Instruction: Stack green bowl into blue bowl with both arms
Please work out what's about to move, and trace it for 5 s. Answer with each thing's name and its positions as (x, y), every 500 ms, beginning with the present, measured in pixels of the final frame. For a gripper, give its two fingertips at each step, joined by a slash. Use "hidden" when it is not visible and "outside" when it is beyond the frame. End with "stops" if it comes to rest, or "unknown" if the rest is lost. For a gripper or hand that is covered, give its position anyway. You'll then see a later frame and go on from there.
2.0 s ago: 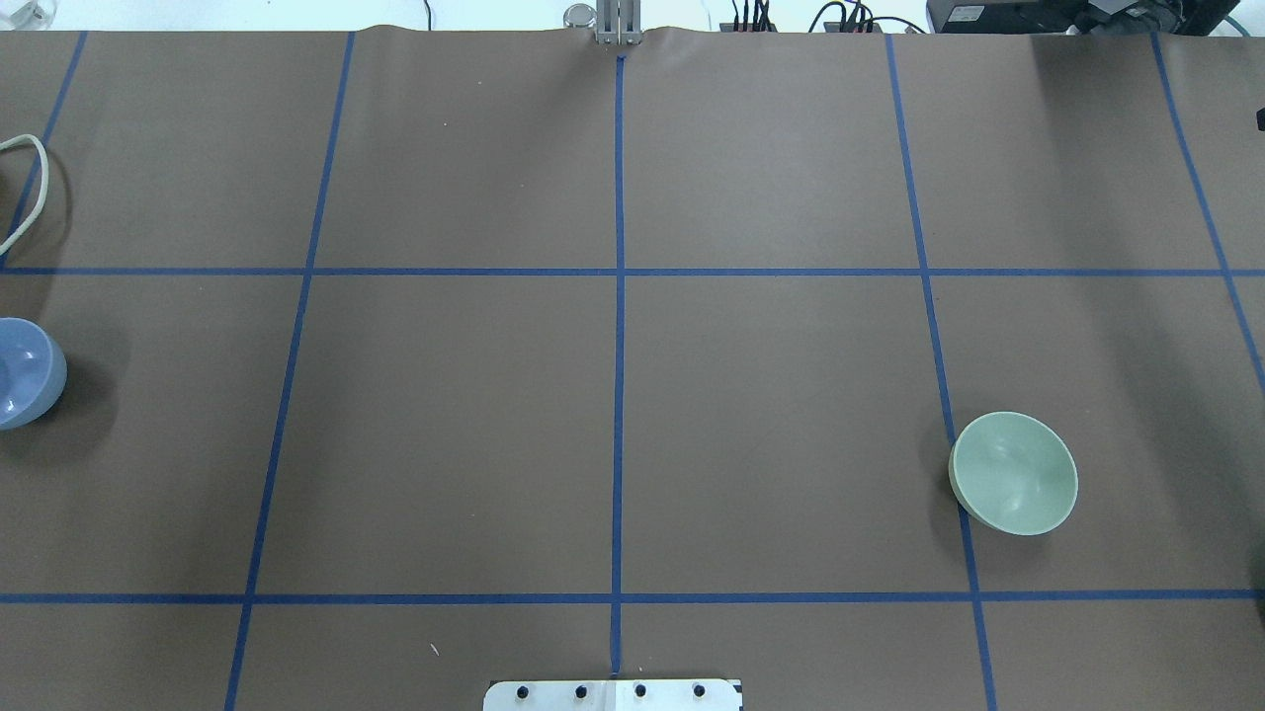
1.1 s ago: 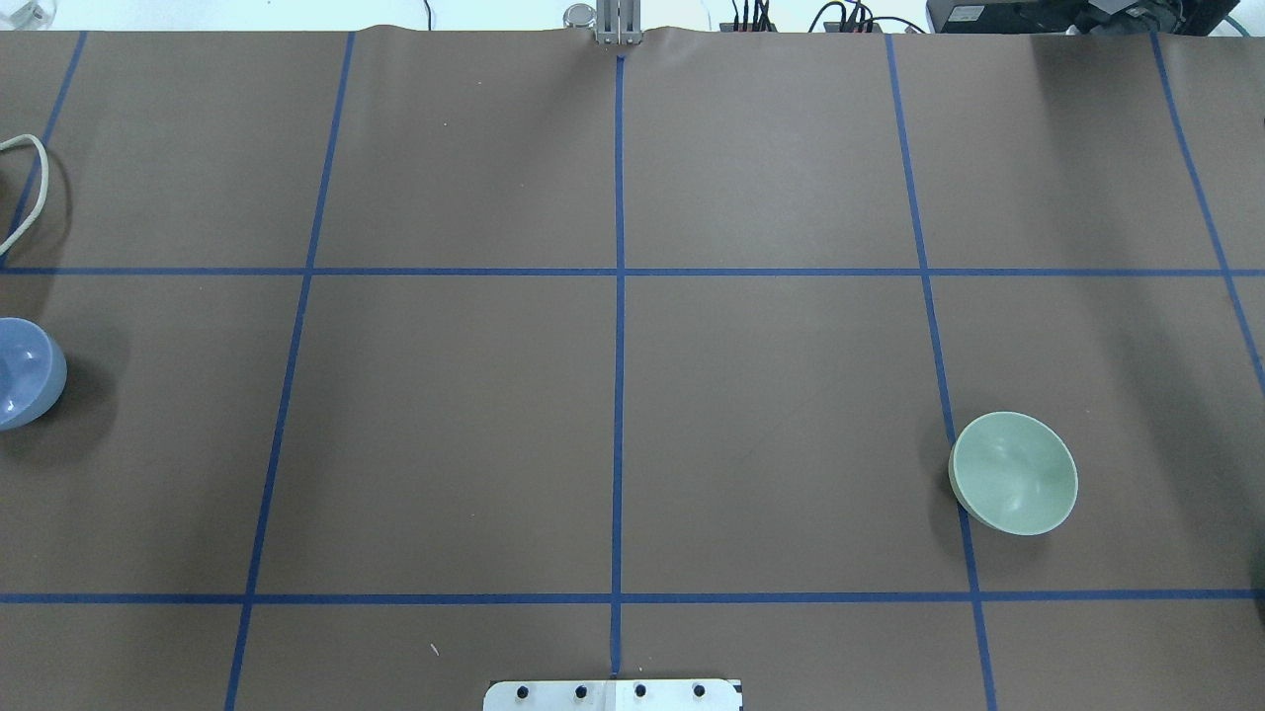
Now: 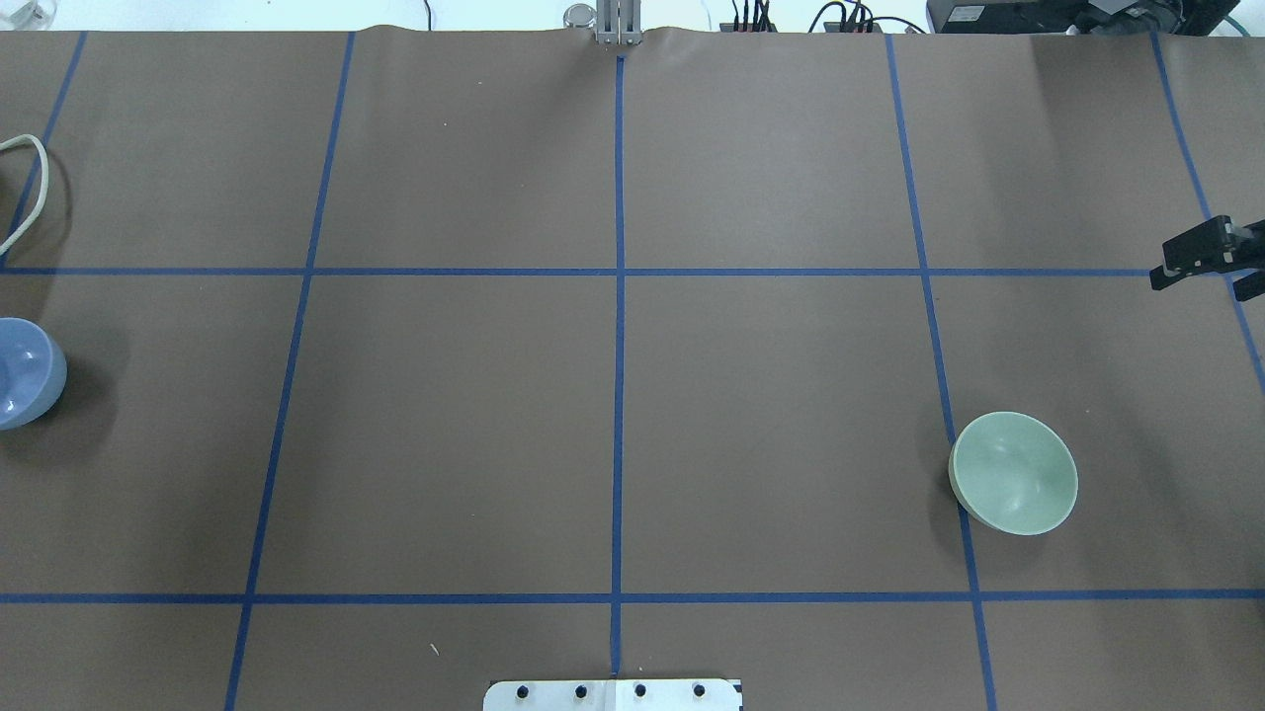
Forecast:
right gripper: (1154, 286)/(1237, 298) (1116, 348)/(1197, 360) (1095, 364)/(1176, 376) (1089, 391)/(1169, 401) (1059, 419)/(1137, 430) (1025, 443)/(1102, 453) (1019, 451)/(1095, 460) (1022, 453)/(1096, 463) (1027, 456)/(1097, 464) (1039, 462)/(1076, 466) (1045, 464)/(1063, 466)

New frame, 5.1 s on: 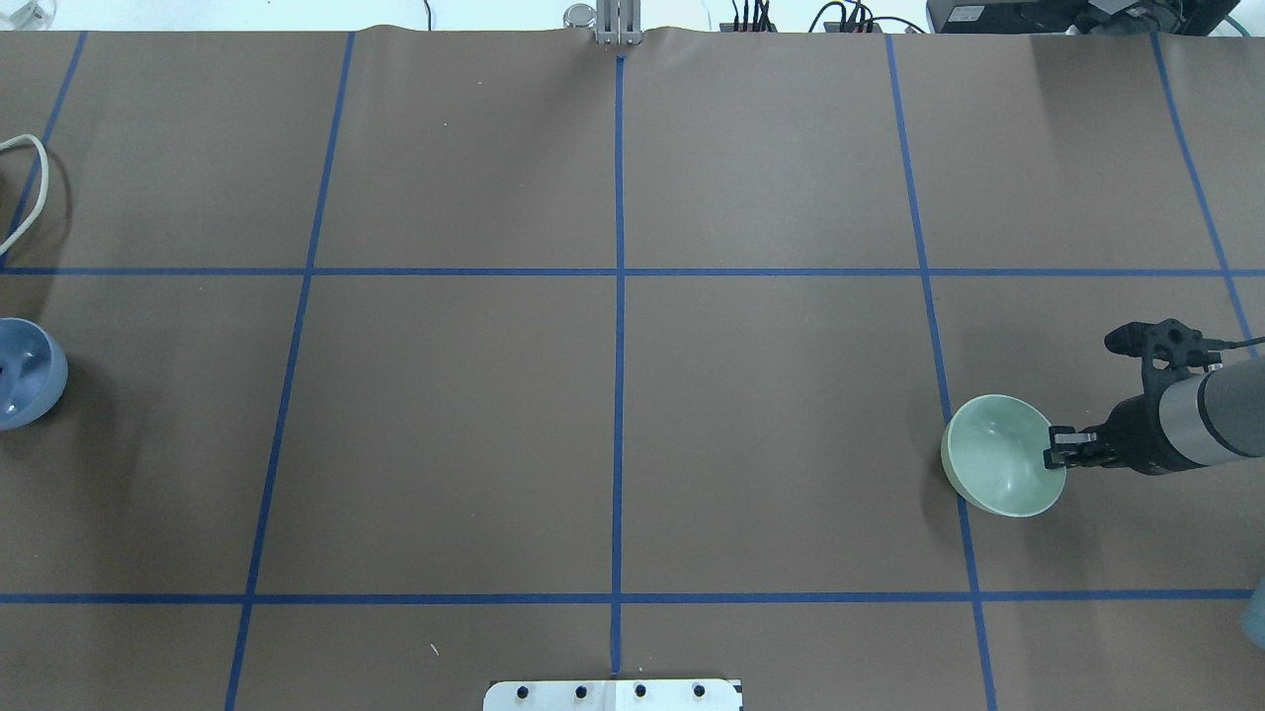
green bowl: (1002, 456) (999, 454) (990, 450) (961, 396) (905, 314) (850, 231) (794, 211) (767, 209) (756, 211) (748, 212) (709, 225)
blue bowl: (8, 373) (28, 369) (54, 353) (155, 331) (328, 317) (501, 303) (584, 328) (614, 352) (622, 361) stops
left gripper: outside outside (34, 348)/(22, 354) (127, 332)/(116, 337) (295, 324)/(284, 328) (462, 317)/(452, 319) (541, 342)/(529, 344) (572, 362)/(560, 364) (583, 359)/(551, 365) (588, 347)/(528, 358) (512, 299)/(436, 315)
right gripper: (1046, 464)/(1061, 466) (1041, 462)/(1056, 464) (1034, 457)/(1049, 459) (1006, 408)/(1022, 410) (955, 328)/(970, 331) (903, 249)/(919, 253) (849, 228)/(863, 234) (821, 225)/(835, 231) (810, 227)/(823, 233) (803, 230)/(816, 235) (766, 245)/(780, 249)

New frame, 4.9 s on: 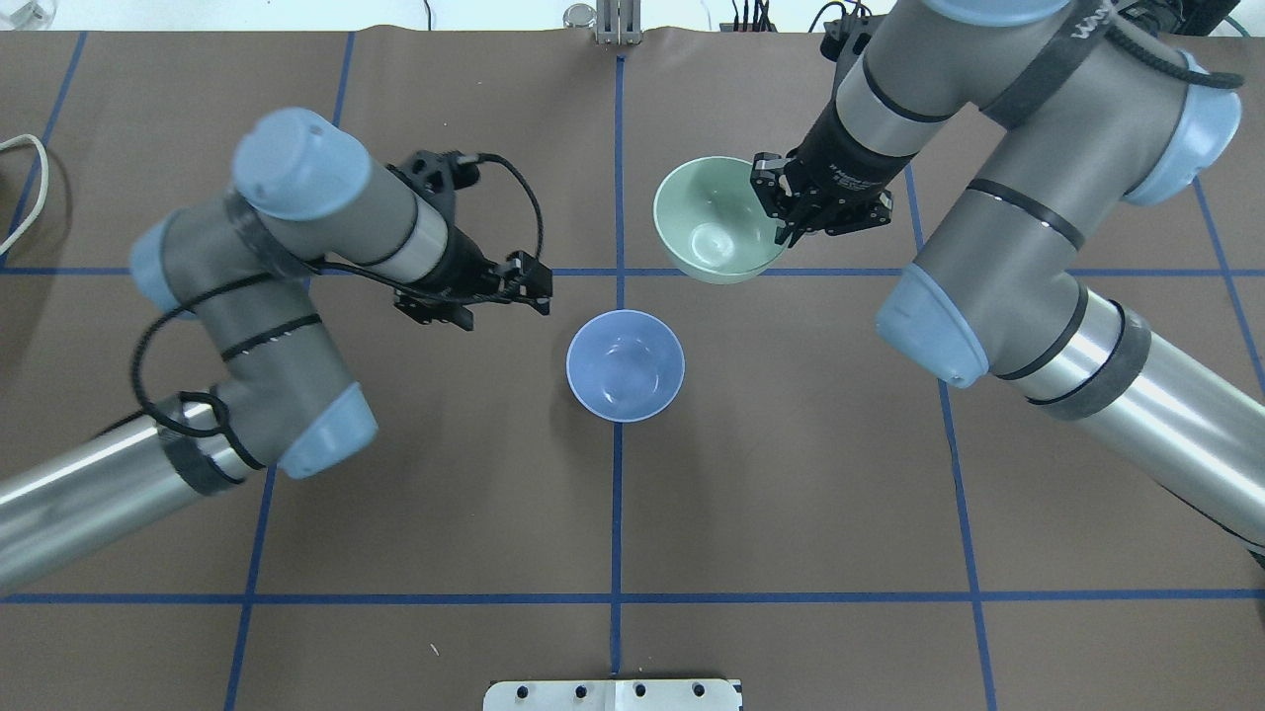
green bowl: (719, 219) (645, 265) (606, 295) (604, 308) (611, 322) (618, 346) (624, 369) (625, 378) (623, 369) (628, 357) (627, 355)
left gripper: (547, 310)/(470, 326) (281, 229)/(210, 242) outside outside outside outside outside outside outside outside outside
right gripper: (777, 239)/(791, 243) (698, 284)/(711, 289) (658, 313)/(670, 319) (654, 326)/(666, 330) (661, 338)/(673, 343) (667, 360)/(679, 366) (674, 381)/(686, 387) (674, 390)/(686, 396) (673, 383)/(685, 387) (678, 371)/(689, 375) (676, 368)/(688, 374)

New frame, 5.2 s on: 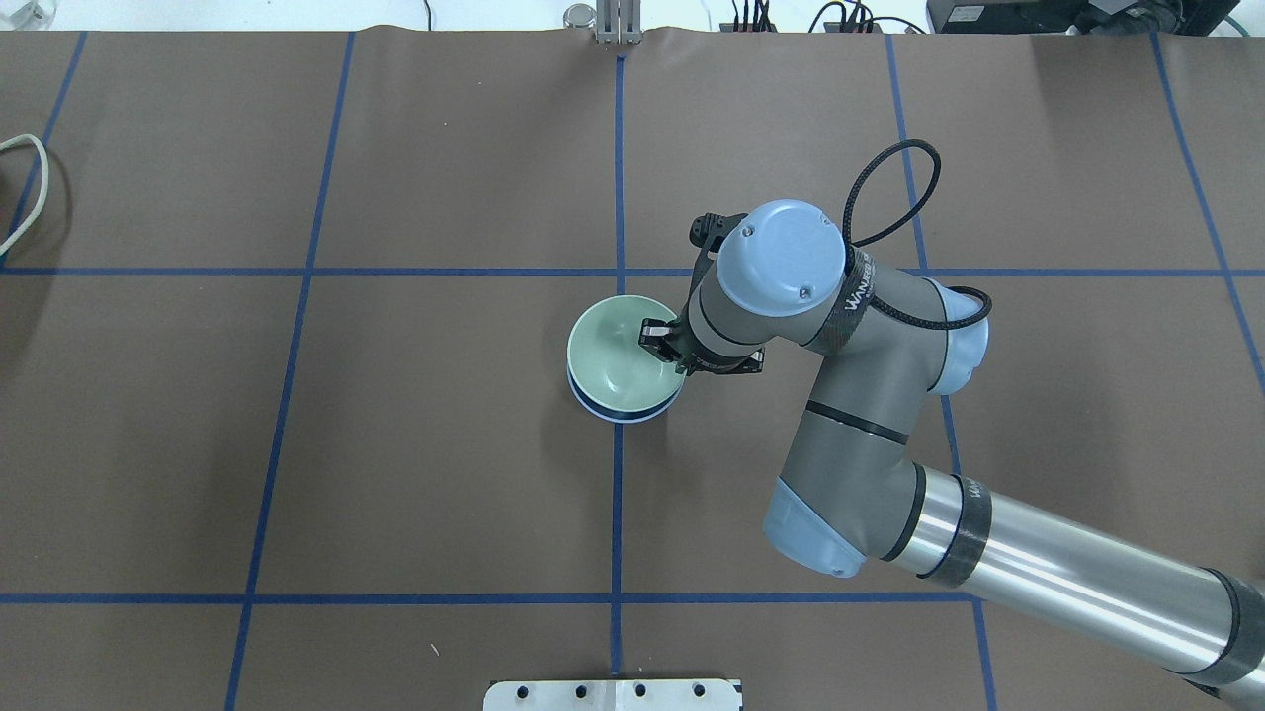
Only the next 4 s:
right gripper: (676, 367)/(688, 373) (669, 366)/(682, 372) (660, 360)/(696, 371) (700, 298)/(765, 316) (808, 180)/(889, 201) (1022, 118)/(1103, 125) (1187, 110)/(1239, 114) outside outside

